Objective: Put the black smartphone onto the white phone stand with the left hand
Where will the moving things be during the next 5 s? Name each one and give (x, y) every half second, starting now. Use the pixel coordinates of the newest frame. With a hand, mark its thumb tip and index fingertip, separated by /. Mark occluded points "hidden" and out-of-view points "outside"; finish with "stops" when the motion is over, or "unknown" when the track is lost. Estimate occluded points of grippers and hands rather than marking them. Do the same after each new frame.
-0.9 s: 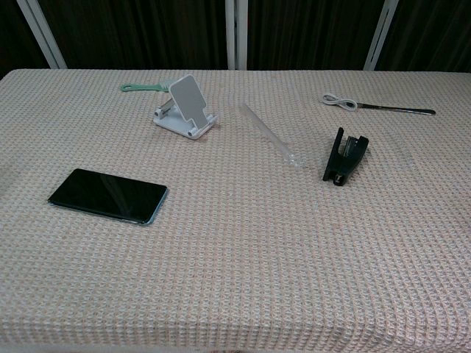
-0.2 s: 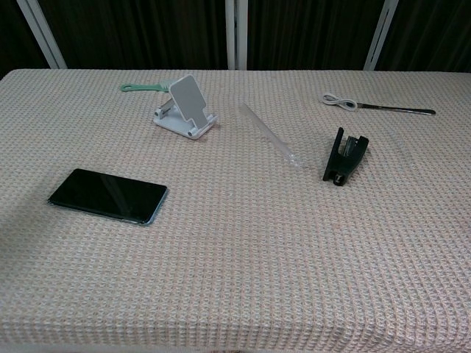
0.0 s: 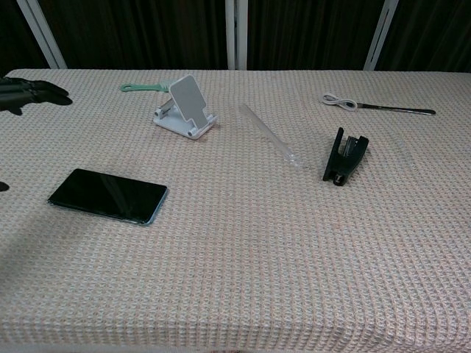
black smartphone: (110, 196) (110, 196) (110, 196) (110, 195) (110, 195) (110, 194) (110, 190) (110, 186) (109, 161) (102, 85) (128, 42)
left robot hand: (7, 187)/(71, 102) (60, 200)/(141, 140) (77, 216)/(130, 165) (87, 215)/(133, 168) (88, 214)/(130, 170) (81, 212)/(121, 173) (80, 207)/(116, 170) (81, 203)/(115, 165) (80, 178)/(114, 139) (71, 101)/(107, 59) (95, 47)/(139, 15)

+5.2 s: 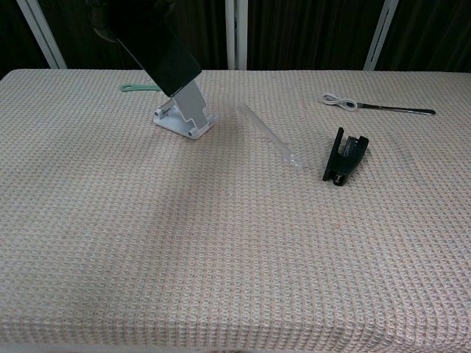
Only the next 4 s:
black smartphone: (149, 41) (159, 52) (164, 73) (168, 84) (170, 80) (171, 85) (178, 91) (185, 93) (190, 93)
left robot hand: (115, 39)/(163, 16) (137, 54)/(175, 34) (143, 73)/(180, 54) (149, 82)/(183, 65) (151, 77)/(184, 61) (150, 81)/(184, 66) (156, 85)/(190, 70) (159, 84)/(200, 63) (158, 79)/(212, 50)

